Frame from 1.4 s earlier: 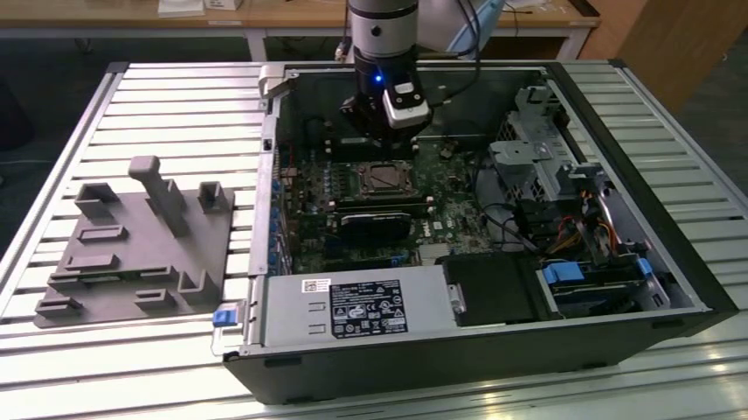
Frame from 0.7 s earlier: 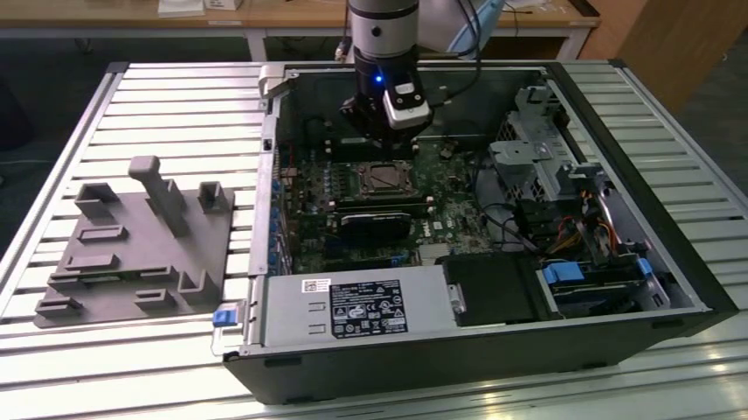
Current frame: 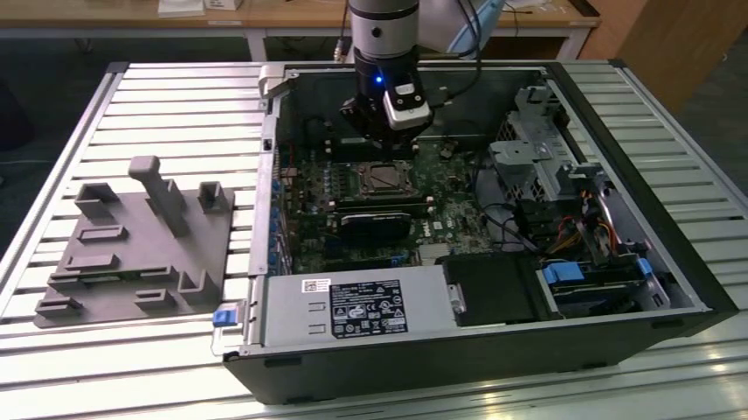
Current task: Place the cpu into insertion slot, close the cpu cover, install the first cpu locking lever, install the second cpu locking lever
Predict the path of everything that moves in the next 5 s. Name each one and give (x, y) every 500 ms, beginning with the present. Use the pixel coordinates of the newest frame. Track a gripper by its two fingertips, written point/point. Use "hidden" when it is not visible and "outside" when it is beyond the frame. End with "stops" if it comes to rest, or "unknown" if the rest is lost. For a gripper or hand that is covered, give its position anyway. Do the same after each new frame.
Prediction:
gripper: (389, 166)/(389, 166) (389, 166)/(389, 166) (389, 166)/(389, 166) (389, 163)/(389, 163) (389, 163)/(389, 163) (390, 166)/(390, 166) (391, 172)/(391, 172) (392, 179)/(392, 178) (393, 184)/(393, 184) stops

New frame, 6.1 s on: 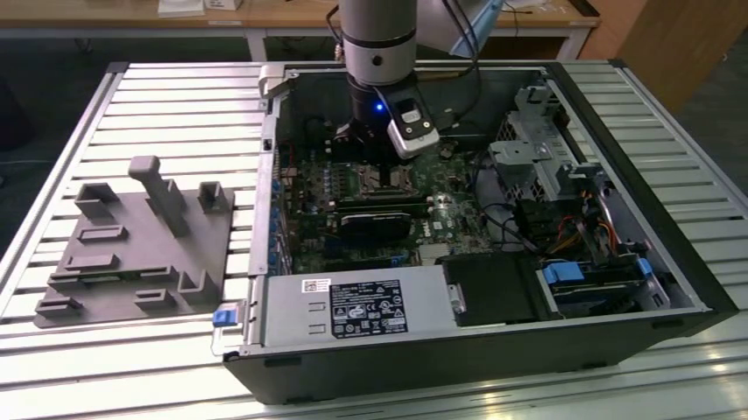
gripper: (386, 188)/(386, 188) (383, 190)/(382, 190) (378, 193)/(378, 193) (378, 193)/(378, 193) (378, 194)/(377, 194) (377, 193)/(377, 193) (377, 195)/(377, 195) stops

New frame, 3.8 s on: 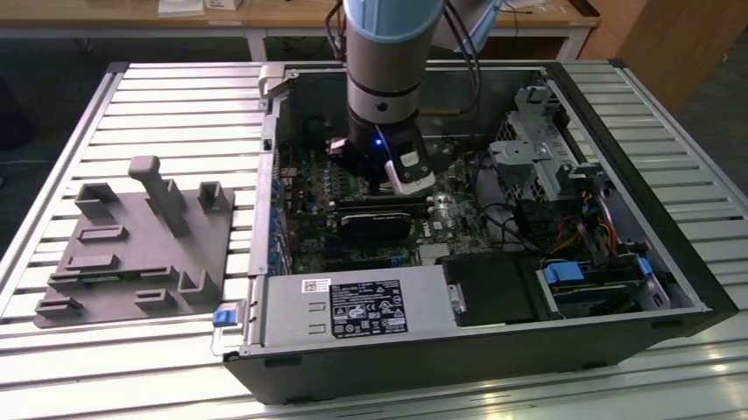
gripper: (376, 195)/(375, 195) (375, 196)/(374, 196) (373, 196)/(372, 196) (370, 196)/(369, 196) (366, 199)/(366, 198) stops

